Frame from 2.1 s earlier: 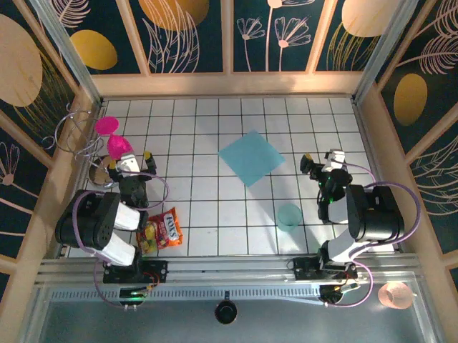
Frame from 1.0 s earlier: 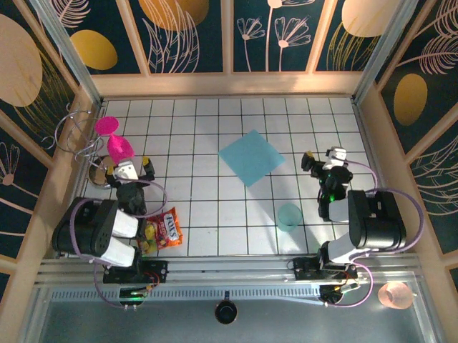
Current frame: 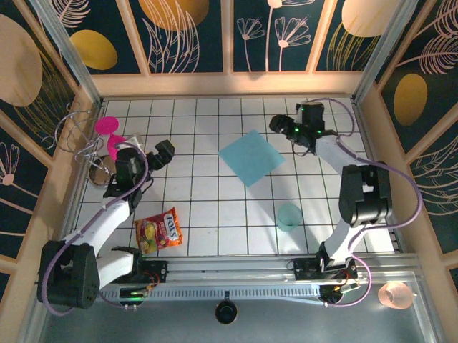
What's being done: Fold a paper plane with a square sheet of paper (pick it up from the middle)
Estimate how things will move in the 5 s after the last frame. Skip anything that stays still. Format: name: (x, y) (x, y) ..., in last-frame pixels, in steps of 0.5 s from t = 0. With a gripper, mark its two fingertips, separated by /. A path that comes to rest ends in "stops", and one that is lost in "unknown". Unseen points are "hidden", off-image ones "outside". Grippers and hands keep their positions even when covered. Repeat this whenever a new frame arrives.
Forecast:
light blue square paper sheet: (251, 158) (251, 158) (254, 165) (244, 174) (236, 179) (236, 179) (237, 179) (235, 178) (232, 178) (228, 178) (228, 172)
robot's left gripper: (151, 153)/(169, 143) (184, 161)/(199, 151) (191, 162)/(207, 151) (196, 165)/(209, 155) (208, 172)/(222, 163) (217, 179)/(232, 171) (216, 180)/(232, 172) (215, 180)/(232, 171) (213, 180)/(232, 170) (214, 180)/(230, 172) (218, 177)/(225, 174)
robot's right gripper: (272, 124)/(287, 132) (251, 128)/(265, 135) (251, 136)/(265, 142) (248, 157)/(259, 168) (251, 149)/(263, 156) (250, 163)/(259, 167) (248, 170)/(257, 173) (246, 170)/(254, 173) (242, 171)/(248, 174) (236, 175)/(240, 178) (243, 170)/(247, 173)

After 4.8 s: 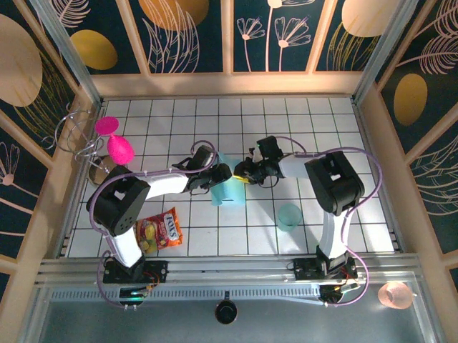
light blue square paper sheet: (228, 178) (228, 163) (235, 142) (237, 141) (249, 138) (253, 142) (242, 159) (231, 171) stops
robot's left gripper: (215, 180)/(227, 174) (223, 160)/(228, 158) (231, 139)/(234, 137) (231, 138)/(234, 135) (224, 141)/(232, 134) (200, 152)/(218, 142) (200, 166)/(216, 156) (208, 174)/(221, 167) (215, 173)/(226, 169) (216, 173)/(222, 171) (216, 174)/(222, 172)
robot's right gripper: (233, 175)/(238, 178) (258, 144)/(263, 149) (249, 137)/(253, 142) (245, 137)/(247, 140) (251, 140)/(251, 140) (270, 123)/(270, 123) (235, 152)/(235, 152) (239, 164)/(239, 164) (238, 165)/(238, 166) (238, 163)/(242, 166) (254, 154)/(258, 157)

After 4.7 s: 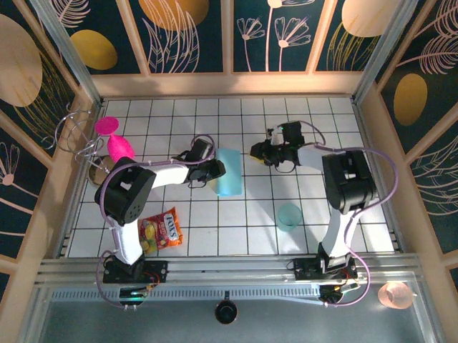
robot's left gripper: (216, 174)/(222, 171) (216, 174)/(222, 172) (216, 174)/(223, 173) (216, 175)/(223, 173) (216, 175)/(223, 173) (216, 175)/(223, 173) (216, 175)/(223, 173) (216, 175)/(223, 173) (216, 174)/(223, 173) (219, 162)/(224, 161) (232, 173)/(232, 173)
robot's right gripper: (248, 154)/(252, 157) (254, 155)/(258, 157) (250, 158)/(255, 160) (245, 161)/(249, 162) (236, 165)/(239, 166) (232, 167)/(235, 168) (233, 168)/(235, 169) (233, 169)/(235, 170) (235, 171)/(236, 172) stops

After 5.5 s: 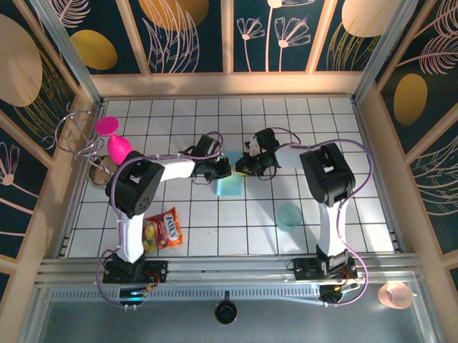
light blue square paper sheet: (229, 173) (213, 177) (215, 177) (215, 177) (215, 177) (214, 177) (219, 176) (227, 178) stops
robot's left gripper: (229, 174)/(229, 174) (214, 178)/(214, 178) (214, 178)/(214, 178) (214, 178)/(214, 178) (210, 172)/(213, 170) (199, 178)/(210, 173) (211, 178)/(216, 176) (216, 179)/(222, 177) stops
robot's right gripper: (236, 173)/(237, 174) (236, 173)/(237, 173) (232, 170)/(233, 170) (218, 171)/(219, 171) (219, 174)/(220, 174) (218, 173)/(219, 174) (227, 154)/(229, 155) (241, 158)/(243, 159) (234, 163)/(237, 164) (234, 165)/(236, 166) (232, 172)/(234, 173)

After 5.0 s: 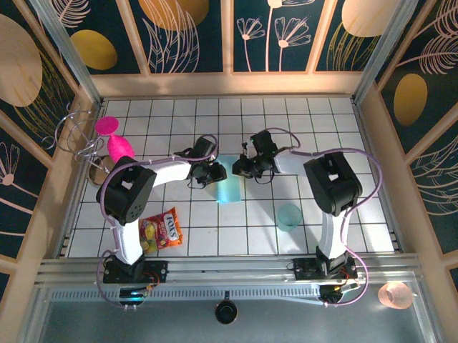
robot's left gripper: (216, 181)/(223, 179) (216, 181)/(223, 179) (212, 168)/(219, 166) (227, 174)/(228, 174) (225, 180)/(225, 180) (207, 180)/(207, 180) (226, 175)/(226, 175) (204, 171)/(204, 171) (223, 168)/(223, 168) (204, 165)/(204, 165) (224, 160)/(224, 160)

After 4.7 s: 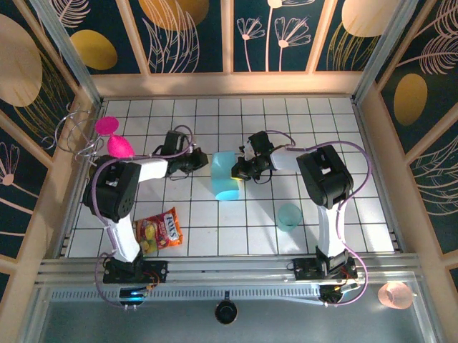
robot's left gripper: (208, 161)/(208, 161) (221, 161)/(221, 161) (201, 157)/(201, 157) (220, 155)/(220, 155) (207, 151)/(207, 151) (216, 156)/(216, 156) (221, 185)/(221, 185) (214, 190)/(214, 190) (217, 174)/(217, 174) (218, 181)/(218, 181) (212, 184)/(212, 184)

